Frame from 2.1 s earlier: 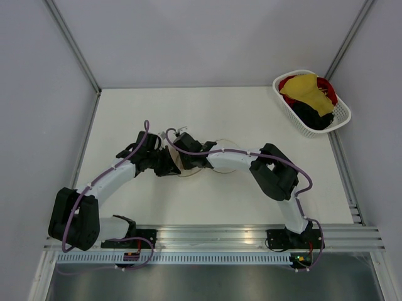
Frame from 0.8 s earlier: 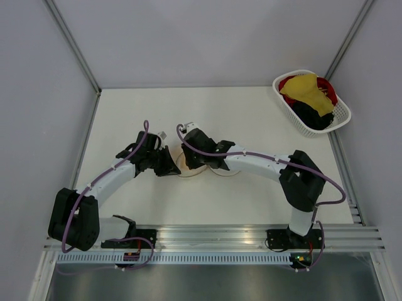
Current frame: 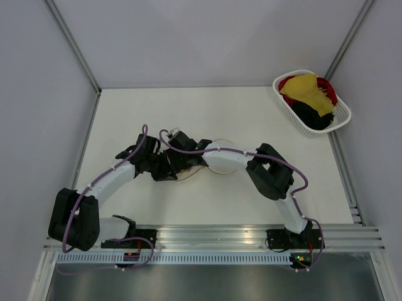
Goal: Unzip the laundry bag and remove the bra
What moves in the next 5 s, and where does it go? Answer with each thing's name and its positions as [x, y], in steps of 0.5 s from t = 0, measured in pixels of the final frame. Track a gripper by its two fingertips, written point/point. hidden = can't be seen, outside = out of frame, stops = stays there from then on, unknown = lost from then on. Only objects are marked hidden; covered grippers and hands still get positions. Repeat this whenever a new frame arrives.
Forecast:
white mesh laundry bag: [203, 159] [203, 159] [206, 162] [204, 175] [210, 211] [209, 209] [209, 208] [209, 206] [209, 203] [208, 200] [201, 193]
beige bra: [186, 162] [186, 162] [190, 164] [194, 173] [195, 187] [210, 144] [269, 94] [320, 94] [314, 99] [314, 95] [314, 95]
robot's left gripper: [177, 178]/[177, 178] [179, 176]/[179, 176] [180, 174]/[180, 174] [181, 173]/[181, 173] [181, 174]/[181, 174] [181, 174]/[181, 174] [182, 174]/[182, 174] [184, 170]/[184, 170] [185, 167]/[185, 167] [186, 165]/[186, 165] [185, 160]/[185, 160]
robot's right gripper: [175, 169]/[187, 163] [180, 166]/[180, 166] [188, 162]/[188, 162] [191, 173]/[191, 173] [197, 205]/[197, 205] [205, 138]/[205, 138] [271, 81]/[271, 81] [324, 88]/[324, 88] [304, 84]/[313, 91] [293, 60]/[312, 67] [240, 136]/[259, 137]

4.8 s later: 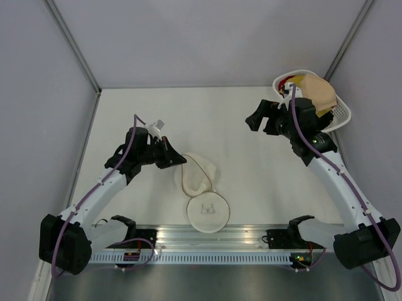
white mesh laundry bag: [202, 193] [199, 196] [189, 189] [190, 188] [190, 188] [190, 187] [191, 183] [194, 170] [188, 169] stops
robot's left gripper: [186, 160]/[186, 160] [172, 169]/[172, 169] [157, 172]/[157, 172] [157, 175]/[157, 175] [158, 175]/[158, 175] [158, 176]/[158, 176] [169, 178]/[169, 178] [180, 172]/[180, 172] [174, 170]/[181, 163] [155, 178]/[165, 165] [156, 177]/[167, 165]
robot's right gripper: [247, 119]/[266, 121] [226, 182]/[245, 182] [220, 205]/[236, 203] [219, 201]/[229, 201] [224, 199]/[232, 199] [225, 199]/[225, 199] [222, 173]/[222, 173] [206, 152]/[206, 152] [180, 154]/[180, 154] [174, 166]/[177, 165] [166, 168]/[182, 158]

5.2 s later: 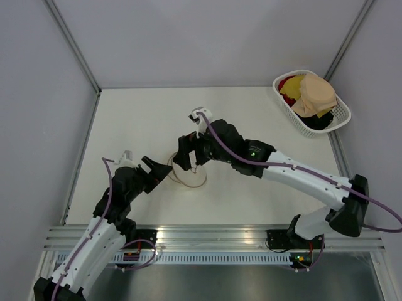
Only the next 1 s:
robot's left gripper: [161, 177]/[171, 166] [166, 159]/[177, 155] [172, 155]/[182, 156]
robot's right gripper: [174, 159]/[192, 148] [217, 161]/[237, 153] [222, 157]/[242, 150]

